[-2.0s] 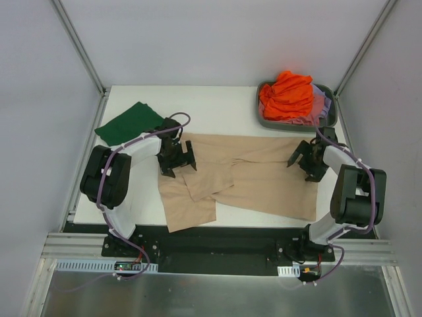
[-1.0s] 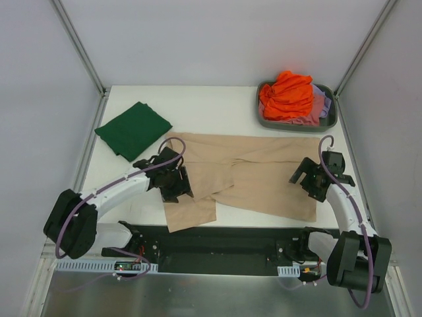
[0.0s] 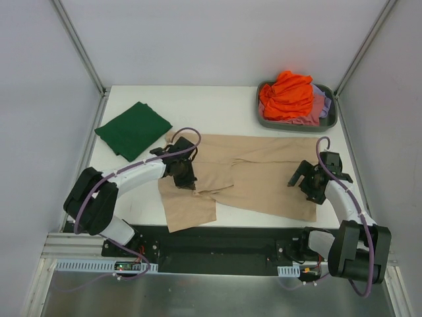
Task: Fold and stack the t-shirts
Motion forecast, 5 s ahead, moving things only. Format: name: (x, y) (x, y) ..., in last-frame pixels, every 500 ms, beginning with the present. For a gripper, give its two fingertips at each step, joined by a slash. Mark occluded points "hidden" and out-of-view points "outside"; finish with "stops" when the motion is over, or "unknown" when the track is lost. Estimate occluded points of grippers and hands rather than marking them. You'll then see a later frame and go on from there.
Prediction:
robot's left gripper: (194, 187)/(195, 187) (186, 185)/(187, 185) (173, 198)/(189, 195) (163, 220)/(181, 216) (172, 206)/(189, 201) (172, 195)/(188, 191) (157, 221)/(171, 215) (164, 216)/(168, 214) (174, 205)/(174, 204) (180, 200)/(181, 200) (181, 195)/(182, 195)
robot's right gripper: (289, 185)/(307, 197) (289, 186)/(307, 199) (293, 184)/(312, 197) (291, 185)/(309, 198) (290, 177)/(307, 191) (293, 175)/(310, 189) (292, 176)/(309, 190) (295, 180)/(313, 194) (302, 190)/(319, 207) (295, 202)/(309, 222) (300, 196)/(311, 211)

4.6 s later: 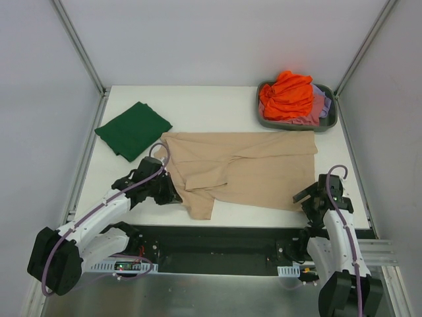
tan t-shirt: (238, 172) (239, 171) (238, 169) (237, 164) (236, 159) (236, 157) (236, 156) (236, 156) (236, 156) (241, 157) (248, 162)
robot's left gripper: (181, 200)/(182, 200) (182, 194)/(183, 193) (185, 183)/(185, 183) (180, 170)/(181, 170) (174, 158)/(175, 157) (173, 155)/(174, 155) (170, 155)/(170, 154) (162, 152)/(180, 140) (177, 153)/(195, 143) (188, 149)/(206, 139) (212, 123)/(225, 110)
robot's right gripper: (296, 202)/(309, 221) (301, 196)/(310, 208) (307, 198)/(307, 198) (308, 181)/(308, 181) (307, 163)/(307, 163) (304, 152)/(304, 152) (304, 151)/(304, 151) (299, 142)/(310, 149) (280, 144)/(300, 151) (268, 171)/(289, 176) (237, 206)/(258, 206)

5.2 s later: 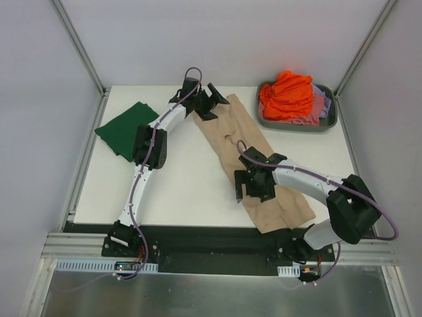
tan t-shirt: (251, 164) (249, 159) (248, 159) (247, 159) (247, 159) (248, 159) (248, 159) (247, 159) (247, 159) (237, 158) (227, 158)
robot's left gripper: (217, 116)/(228, 103) (214, 111)/(225, 98) (214, 111)/(224, 99) (213, 112)/(223, 99) (212, 112)/(223, 100) (213, 111)/(224, 99) (214, 111)/(225, 100) (213, 100)/(227, 91) (219, 133)/(233, 125) (214, 117)/(227, 107) (214, 114)/(228, 105)
robot's right gripper: (239, 201)/(261, 200) (257, 188)/(279, 189) (271, 201)/(277, 202) (262, 206)/(262, 206) (259, 208)/(259, 209) (272, 209)/(273, 209) (270, 197)/(292, 200) (263, 189)/(285, 191) (255, 196)/(276, 196) (228, 204)/(248, 201) (216, 205)/(236, 201)

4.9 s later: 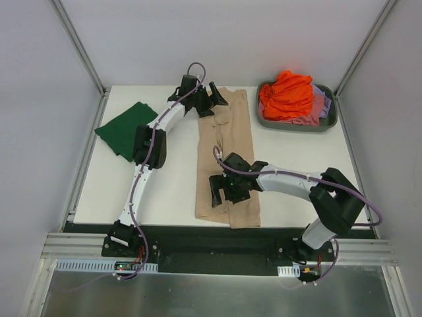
robot's left gripper: (215, 113)/(228, 103) (208, 119)/(225, 113) (188, 196)/(202, 193) (195, 201)/(204, 199) (196, 206)/(198, 206) (196, 208)/(197, 208) (196, 209)/(198, 209) (195, 209)/(197, 209) (193, 210)/(197, 210) (183, 215)/(197, 212) (181, 215)/(201, 211)
robot's right gripper: (213, 206)/(233, 202) (226, 200)/(246, 193) (223, 173)/(243, 170) (220, 152)/(231, 151) (226, 148)/(226, 148) (221, 143)/(222, 143) (223, 163)/(234, 160) (225, 212)/(234, 207) (224, 219)/(231, 214) (217, 212)/(224, 208) (222, 209)/(222, 209)

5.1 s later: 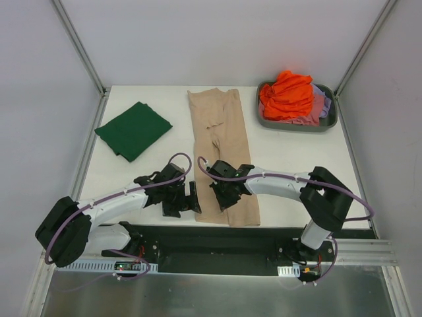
tan t-shirt: (224, 158) (222, 164) (222, 167) (222, 167) (223, 166) (223, 154) (222, 151) (222, 151) (222, 151) (222, 152) (221, 155)
robot's left gripper: (181, 215)/(200, 211) (180, 214)/(200, 211) (181, 220)/(200, 217) (188, 219)/(199, 217) (195, 212)/(198, 211) (193, 197)/(197, 196) (187, 206)/(202, 203) (196, 211)/(204, 210) (199, 211)/(200, 211) (198, 212)/(199, 212) (197, 216)/(198, 216)
robot's right gripper: (222, 209)/(222, 209) (212, 214)/(212, 214) (221, 220)/(229, 219) (224, 195)/(243, 192) (213, 166)/(232, 163) (212, 143)/(231, 142) (230, 145)/(252, 144) (254, 192)/(274, 194) (253, 208)/(267, 210) (253, 212)/(261, 213) (256, 214)/(256, 214)

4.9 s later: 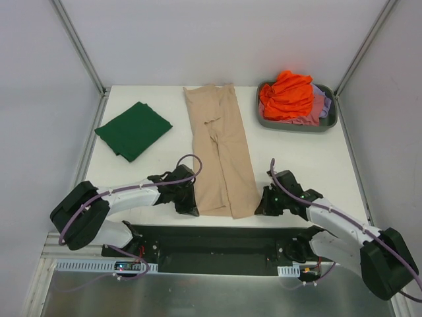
tan t-shirt: (222, 153) (219, 161) (217, 151) (215, 141) (215, 137) (214, 134) stops
robot's left gripper: (198, 214)/(199, 214) (200, 225)/(200, 225) (197, 193)/(198, 193) (192, 160)/(193, 160) (191, 145)/(192, 145) (189, 140)/(190, 139) (184, 138)/(196, 133) (171, 150)/(191, 142) (162, 168)/(182, 159) (163, 173)/(183, 164) (174, 174)/(193, 165)
robot's right gripper: (256, 213)/(256, 213) (255, 220)/(255, 220) (244, 181)/(244, 181) (238, 145)/(238, 145) (236, 131)/(237, 131) (233, 125)/(233, 125) (231, 125)/(237, 125) (218, 134)/(236, 132) (191, 141)/(208, 137) (196, 130)/(213, 128) (207, 145)/(224, 144)

